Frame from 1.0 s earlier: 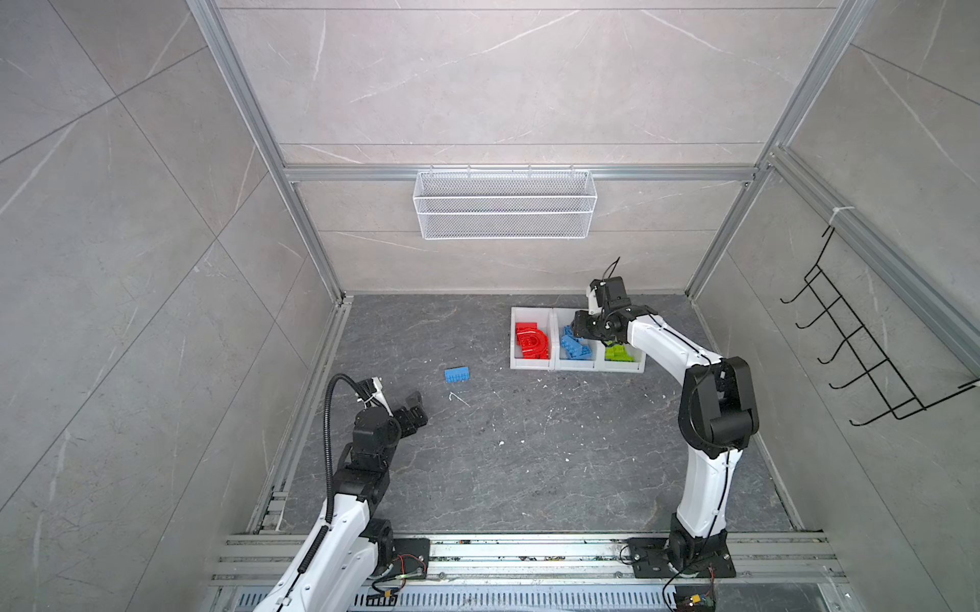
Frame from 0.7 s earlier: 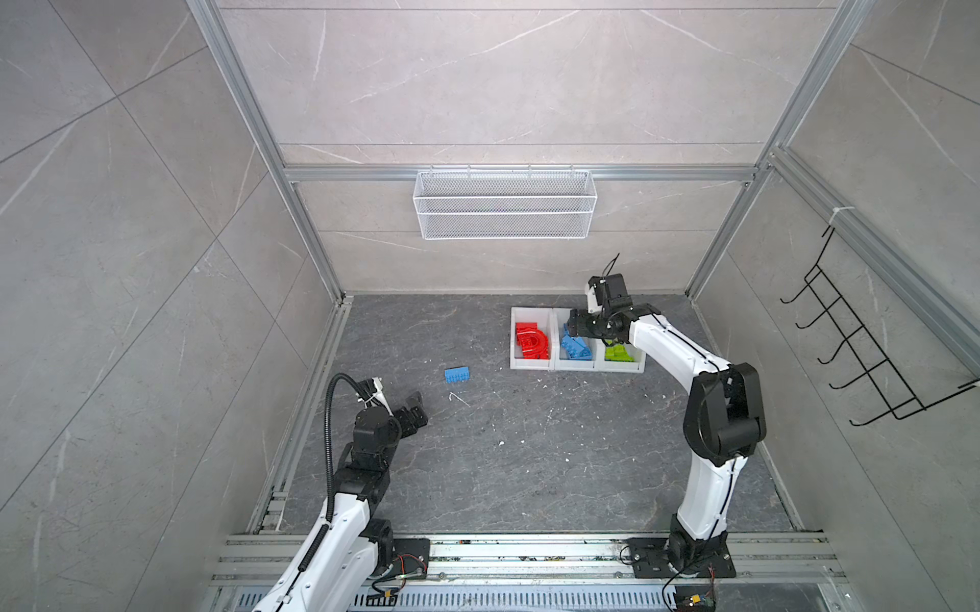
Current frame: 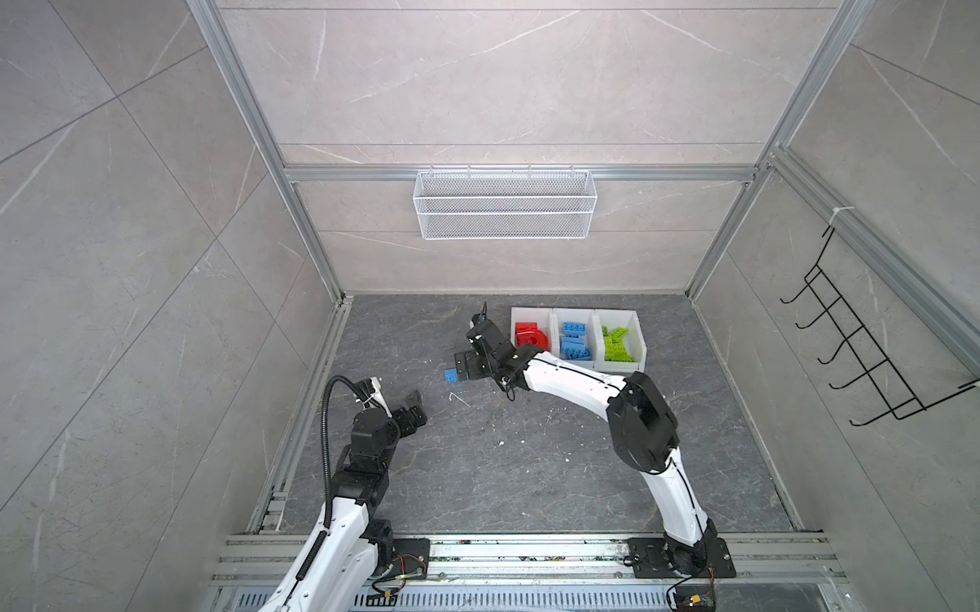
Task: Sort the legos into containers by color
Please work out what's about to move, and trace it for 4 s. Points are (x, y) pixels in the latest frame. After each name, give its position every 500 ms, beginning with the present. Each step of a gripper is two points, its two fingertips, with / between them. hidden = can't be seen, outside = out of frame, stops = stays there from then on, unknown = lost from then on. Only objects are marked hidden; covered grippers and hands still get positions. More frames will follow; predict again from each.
blue lego brick: (456, 373) hidden hidden hidden hidden (573, 332) (574, 336) (578, 344) (579, 346)
robot's right gripper: (458, 363)/(492, 355) (440, 367)/(474, 360) (443, 374)/(471, 368) (450, 378)/(471, 371) (533, 303)/(556, 303) (570, 320)/(591, 322) (570, 321)/(591, 323) (570, 317)/(600, 321) (620, 359)/(656, 365)

